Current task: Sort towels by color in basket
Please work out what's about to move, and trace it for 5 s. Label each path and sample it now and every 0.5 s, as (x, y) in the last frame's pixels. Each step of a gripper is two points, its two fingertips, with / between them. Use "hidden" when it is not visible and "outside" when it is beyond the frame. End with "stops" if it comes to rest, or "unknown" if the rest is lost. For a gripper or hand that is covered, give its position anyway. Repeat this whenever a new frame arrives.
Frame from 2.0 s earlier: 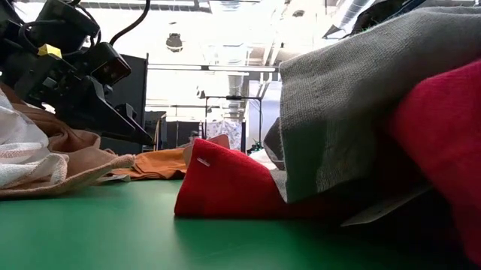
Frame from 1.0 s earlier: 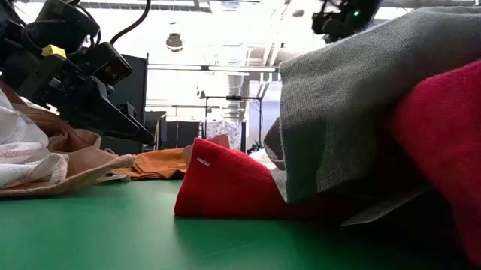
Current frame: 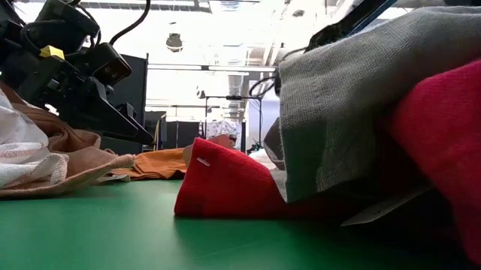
robot's left gripper: (149, 142)/(133, 135) (148, 142)/(133, 135) (148, 142)/(133, 135) (150, 142)/(136, 136) (150, 142)/(137, 136) (151, 142)/(138, 136) (150, 142)/(138, 136) (153, 138)/(140, 132) (176, 122)/(171, 124) (173, 133)/(171, 135) (171, 177)/(167, 181)
robot's right gripper: (323, 164)/(322, 161) (326, 174)/(325, 173) (323, 134)/(322, 133) (335, 63)/(335, 62) (365, 70)/(366, 70) (376, 104)/(376, 103) (385, 121)/(386, 120) (388, 119)/(392, 116) (369, 84)/(378, 82) (364, 54)/(369, 59) (366, 20)/(365, 33)

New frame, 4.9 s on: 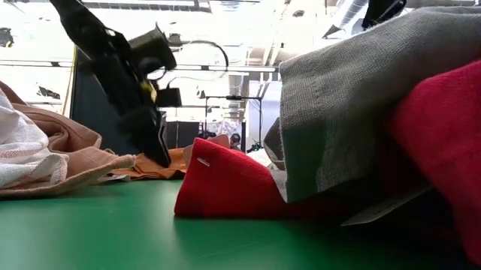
orange towel: (180, 164) (189, 160) (197, 157) (258, 63) (284, 14) (343, 8) (387, 14) (385, 14) (377, 9) (377, 3) (447, 5)
robot's left gripper: (169, 168)/(165, 172) (175, 192)/(172, 194) (210, 144)/(210, 144) (258, 30)/(258, 30) outside outside outside outside outside outside outside
robot's right gripper: (364, 26)/(364, 37) (376, 8)/(372, 24) outside/(383, 14) outside/(438, 4) outside outside outside outside outside outside outside

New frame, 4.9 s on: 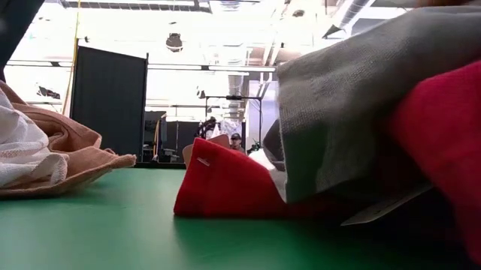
orange towel: (447, 5) hidden hidden hidden hidden hidden (410, 15) hidden hidden hidden hidden
robot's left gripper: outside (364, 39)/(354, 34) (319, 98)/(306, 94) (299, 131)/(286, 129) (276, 145)/(261, 143) (246, 155)/(229, 152) (250, 155)/(233, 153) (252, 155)/(236, 153) (253, 155)/(237, 153) (267, 150)/(253, 148) (304, 129)/(294, 133)
robot's right gripper: outside outside (424, 60)/(395, 61) (384, 111)/(372, 104) (370, 162)/(366, 154) (360, 118)/(360, 118) (406, 8)/(406, 9) outside outside outside outside

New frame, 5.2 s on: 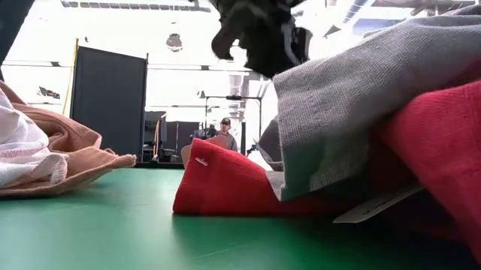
robot's left gripper: (322, 88)/(312, 92) (381, 50)/(380, 52) (392, 77)/(411, 87) (392, 83)/(402, 89) (404, 82)/(404, 83) (423, 40)/(423, 40) outside (445, 0)/(445, 0) outside outside (297, 93)/(282, 94)
robot's right gripper: outside outside outside outside outside outside outside/(462, 14) (439, 35)/(425, 44) (435, 37)/(435, 38) outside outside

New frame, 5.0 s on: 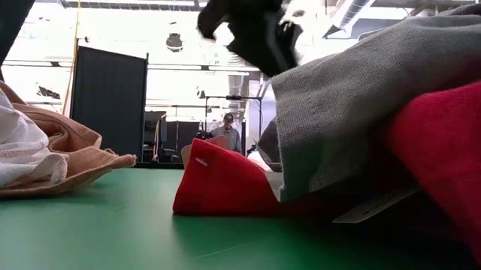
gray towel: (361, 106) (361, 106) (361, 106) (361, 106) (361, 106) (362, 106) (366, 120) (367, 128) (360, 104) (343, 97) (326, 102)
robot's left gripper: (297, 93)/(282, 94) (257, 139)/(230, 137) (253, 127)/(214, 120) (274, 105)/(229, 98) (347, 23)/(308, 10) (382, 16)/(334, 4) (414, 62)/(378, 59) (408, 123)/(391, 133) (374, 77)/(374, 77) (329, 43)/(329, 43) (313, 54)/(313, 54)
robot's right gripper: outside outside outside outside outside outside outside outside outside/(455, 15) outside/(383, 18) (356, 66)/(341, 80)

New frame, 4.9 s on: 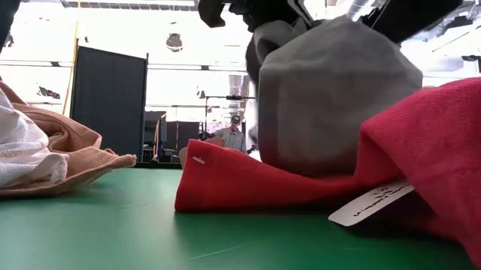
gray towel: (329, 97) (312, 120) (295, 139) (285, 145) (285, 135) (294, 114) (319, 78) (343, 41) (364, 57) (385, 72) (402, 84)
robot's left gripper: (322, 46)/(322, 46) (287, 102)/(287, 102) (270, 138)/(270, 138) (274, 133)/(274, 133) (279, 130)/(279, 130) (281, 67)/(271, 70) (236, 23)/(228, 21) (219, 35)/(210, 32) (208, 65)/(196, 63) (209, 65)/(198, 64) (211, 63)/(201, 60)
robot's right gripper: (357, 60)/(343, 75) (354, 40)/(335, 67) (369, 105)/(333, 122) (312, 145)/(297, 150) (284, 132)/(283, 132) (278, 87)/(278, 87) (307, 36)/(307, 36) (331, 12)/(331, 12) (347, 13)/(348, 13) (386, 34)/(387, 34) (381, 97)/(382, 96)

